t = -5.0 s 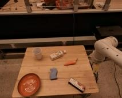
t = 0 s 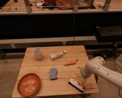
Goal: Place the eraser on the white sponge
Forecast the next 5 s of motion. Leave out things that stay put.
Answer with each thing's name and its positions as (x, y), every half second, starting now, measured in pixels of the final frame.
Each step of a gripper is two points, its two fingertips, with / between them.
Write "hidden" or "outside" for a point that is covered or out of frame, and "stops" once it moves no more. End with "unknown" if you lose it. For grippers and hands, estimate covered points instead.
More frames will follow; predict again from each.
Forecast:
robot's right gripper: (81, 82)/(78, 68) (79, 83)/(77, 69) (78, 85)/(76, 70) (77, 85)/(75, 71) (77, 85)/(75, 71) (76, 85)/(75, 71) (76, 86)/(74, 72) stops

